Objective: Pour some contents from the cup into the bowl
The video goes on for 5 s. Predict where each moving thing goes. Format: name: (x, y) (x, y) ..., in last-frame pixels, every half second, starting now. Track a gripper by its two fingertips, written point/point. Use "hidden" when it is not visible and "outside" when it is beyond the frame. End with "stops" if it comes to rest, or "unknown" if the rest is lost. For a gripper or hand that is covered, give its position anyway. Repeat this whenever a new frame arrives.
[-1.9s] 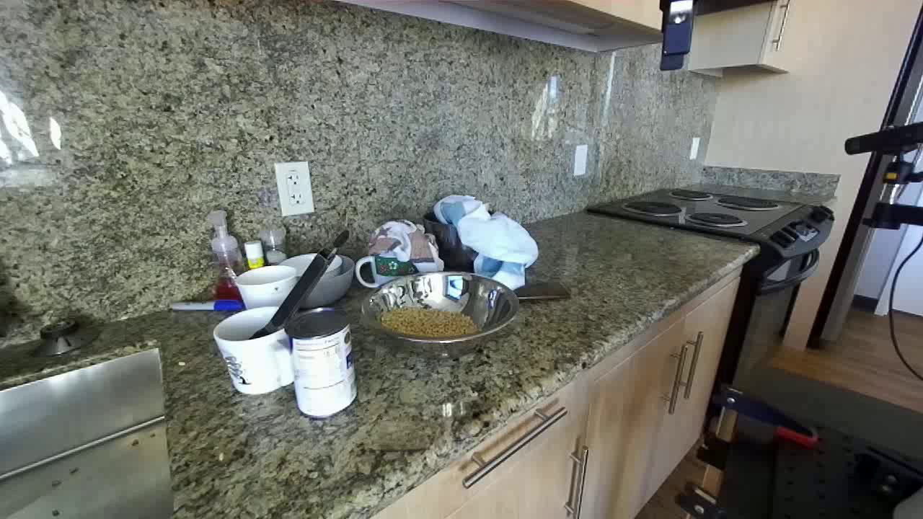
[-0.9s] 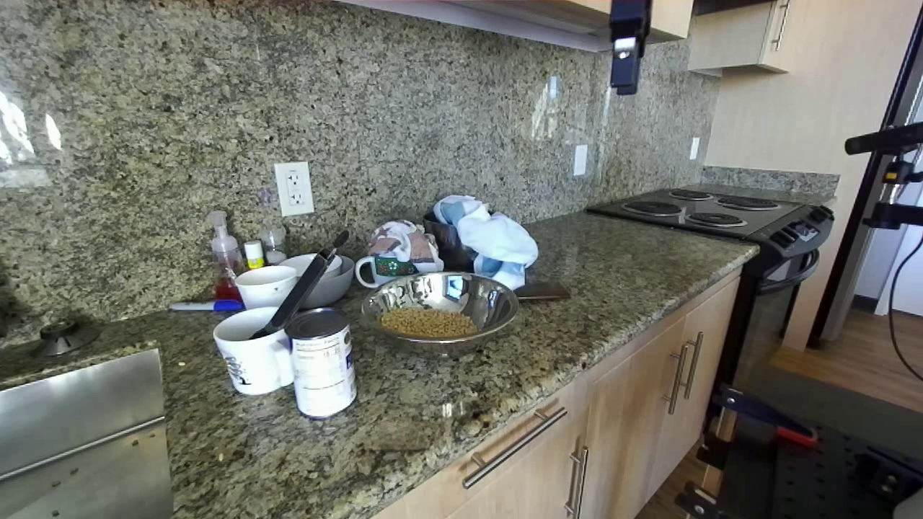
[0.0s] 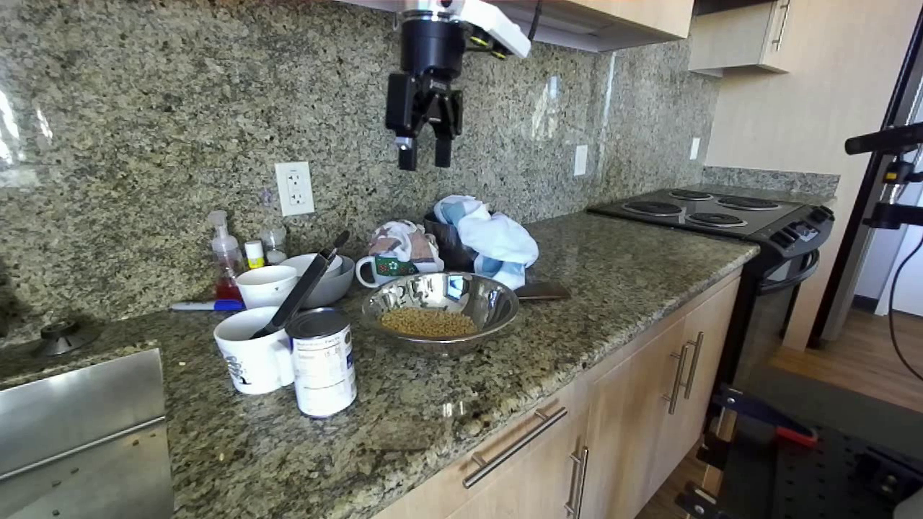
gripper: (439, 166)/(408, 169) (371, 183)/(325, 187) (345, 214)/(287, 218) (345, 232)/(285, 236) (346, 240)/(285, 242) (327, 257)/(265, 256) (304, 255)/(241, 251) (310, 272)/(252, 266) (317, 283)/(260, 278) (319, 280)/(265, 274) (323, 283)/(272, 278)

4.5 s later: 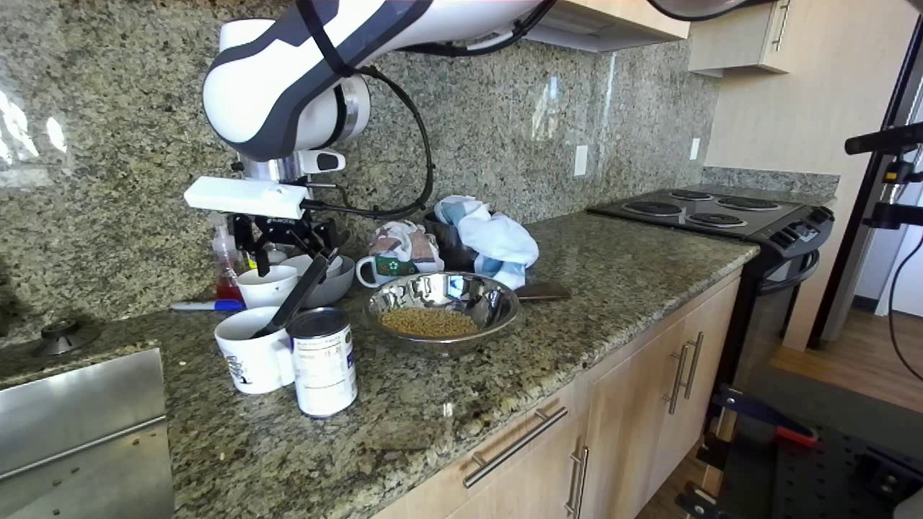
white paper cup with green stripe: (270, 306) (270, 306) (270, 306) (269, 307) (263, 303) (258, 292) (267, 283) (297, 279) (328, 259) (360, 238) (399, 231)
gripper: (319, 280)/(266, 273) (324, 284)/(273, 278) (319, 290)/(278, 286) (301, 294)/(289, 293) (290, 289)/(289, 288) (284, 276)/(282, 276) (295, 269)/(294, 269) (320, 271)/(319, 271) (355, 260)/(353, 260) (382, 229)/(380, 228) (423, 220)/(422, 219)

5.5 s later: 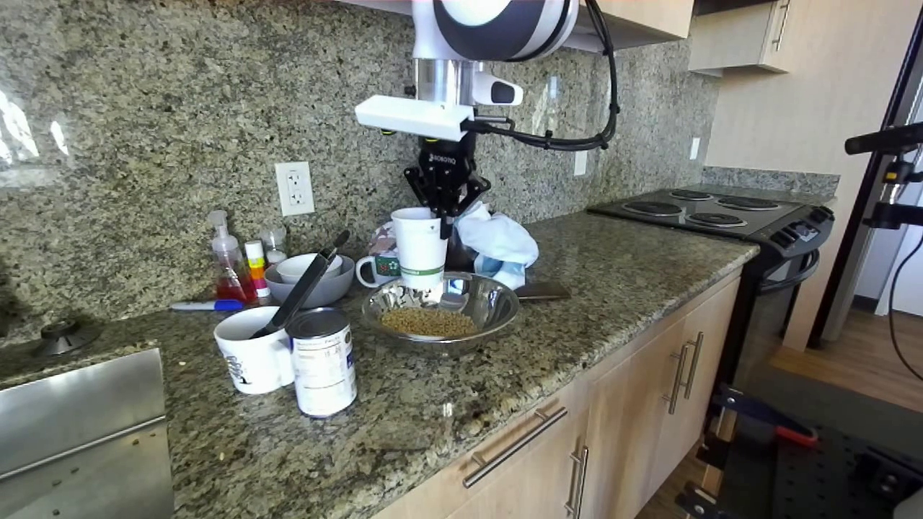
white paper cup with green stripe: (421, 248) (433, 260) (433, 264) (433, 265) (444, 270) (458, 272) (467, 262) (473, 257) (482, 252) (491, 237) (501, 223)
gripper: (443, 236)/(442, 235) (457, 248)/(455, 248) (456, 251)/(454, 251) (456, 252)/(454, 252) (461, 258)/(459, 258) (480, 261)/(479, 261) (486, 246)/(485, 246) (488, 241)/(486, 241) (496, 236)/(495, 236) (503, 222)/(502, 223) (510, 208)/(508, 208)

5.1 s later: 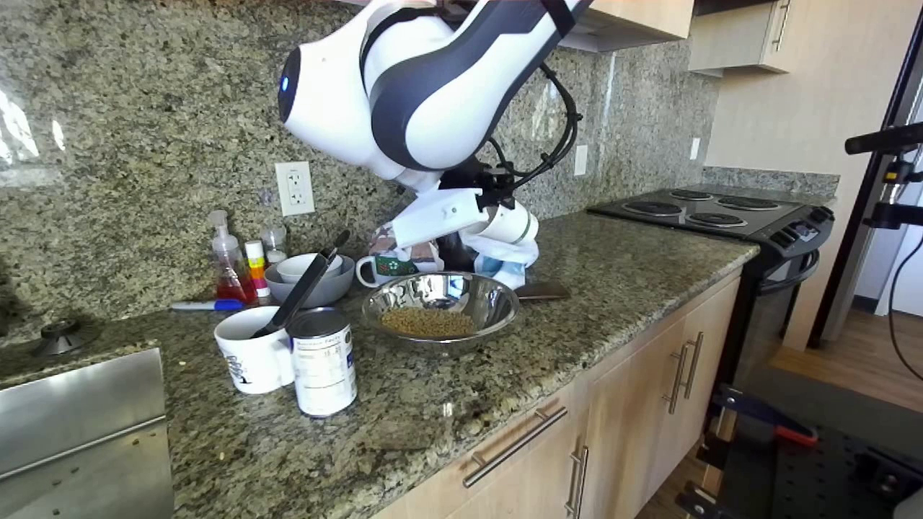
white paper cup with green stripe: (502, 221) (507, 211) (512, 201) (515, 191) (518, 180) (520, 169) (518, 163) (516, 158) (513, 155) (508, 174) (502, 193)
gripper: (510, 206)/(509, 207) (508, 196)/(507, 197) (512, 187)/(511, 188) (520, 177)/(519, 178) (520, 165)/(519, 166) (519, 159)/(518, 160) (513, 155)/(512, 156) (506, 149)/(505, 150) (505, 146)/(504, 147) (509, 151)/(508, 151) (514, 178)/(513, 179)

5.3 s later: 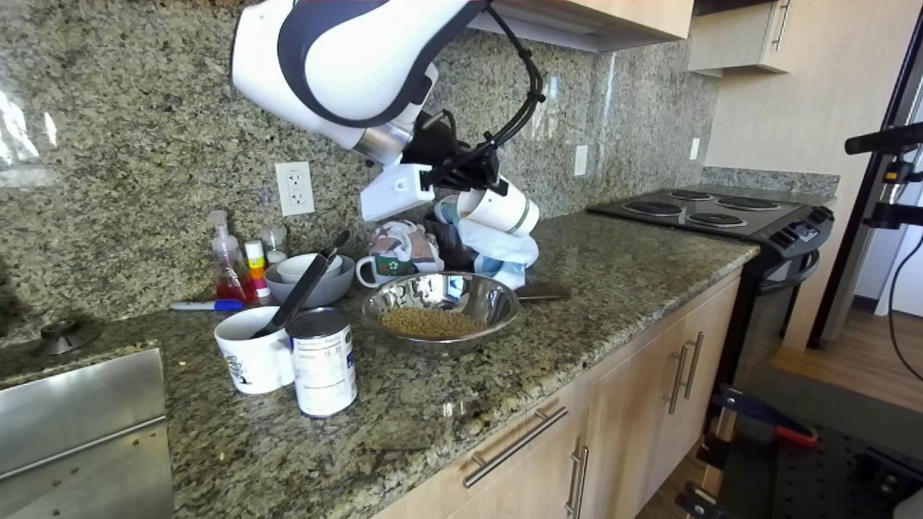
white paper cup with green stripe: (499, 206) (446, 215) (394, 224) (357, 225) (333, 227) (325, 238) (327, 262) (332, 292) (335, 307) stops
gripper: (503, 192)/(502, 193) (464, 210)/(463, 210) (407, 213)/(406, 213) (369, 219)/(368, 218) (349, 221)/(348, 220) (340, 231)/(339, 230) (343, 252)/(342, 251) (350, 274)/(348, 273) (354, 287)/(352, 287) (360, 299)/(342, 291) (370, 282)/(332, 264)

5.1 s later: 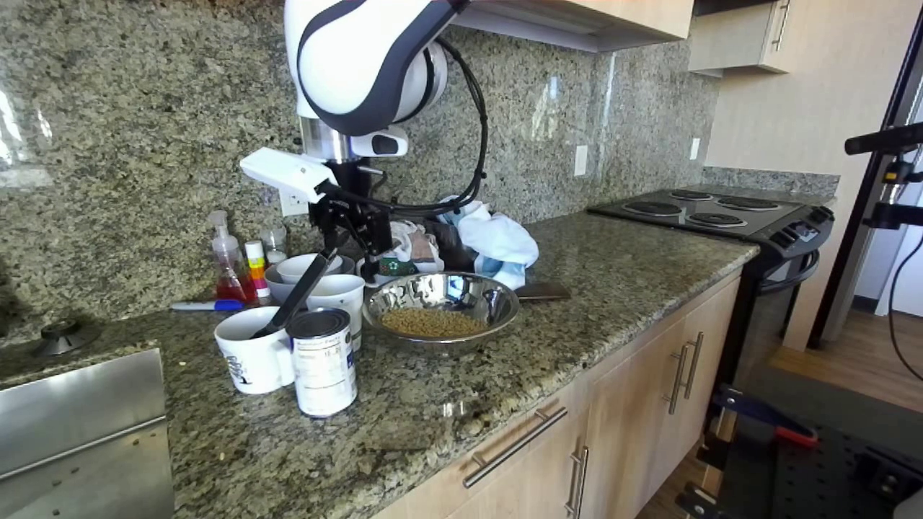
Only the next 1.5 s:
gripper: (371, 273)/(333, 254) (401, 235)/(358, 223) (461, 209)/(409, 205) (493, 218)/(436, 210)

